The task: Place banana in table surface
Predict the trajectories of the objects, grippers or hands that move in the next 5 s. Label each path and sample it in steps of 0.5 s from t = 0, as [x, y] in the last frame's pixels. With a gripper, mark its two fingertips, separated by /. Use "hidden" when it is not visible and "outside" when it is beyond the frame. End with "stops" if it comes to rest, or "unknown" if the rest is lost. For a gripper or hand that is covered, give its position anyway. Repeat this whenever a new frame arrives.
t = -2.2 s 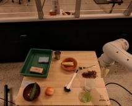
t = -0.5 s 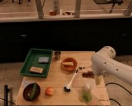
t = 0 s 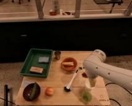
robot's right gripper: [93, 86]/[87, 70] [89, 87]/[83, 71] [88, 82]/[82, 67] [83, 72]/[77, 58] [77, 70]/[71, 56] [75, 68]/[69, 56] [73, 67]/[68, 55] [72, 66]/[67, 55] [71, 67]/[67, 55] [71, 68]/[66, 56] [71, 68]/[67, 57]

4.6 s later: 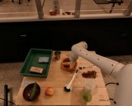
yellow banana: [68, 64] [68, 64] [68, 64] [68, 64] [68, 64] [68, 62] [66, 60] [65, 61] [65, 63] [65, 65] [64, 67]
robot's right gripper: [71, 68]/[66, 56] [71, 68]/[67, 57] [70, 67]/[67, 60] [69, 68]/[67, 62] [68, 65]/[68, 64] [68, 63]/[68, 62] [67, 61]/[67, 60] [65, 60]/[65, 60] [63, 63]/[63, 62] [62, 66]/[61, 65] [64, 68]/[63, 68]

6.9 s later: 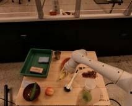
yellow banana: [63, 75] [64, 77] [64, 78] [63, 78] [60, 79] [58, 82] stops
robot's right gripper: [63, 75]/[63, 75] [64, 77]/[63, 77] [65, 80]/[62, 77] [66, 81]/[59, 76] [66, 81]/[55, 73] stops

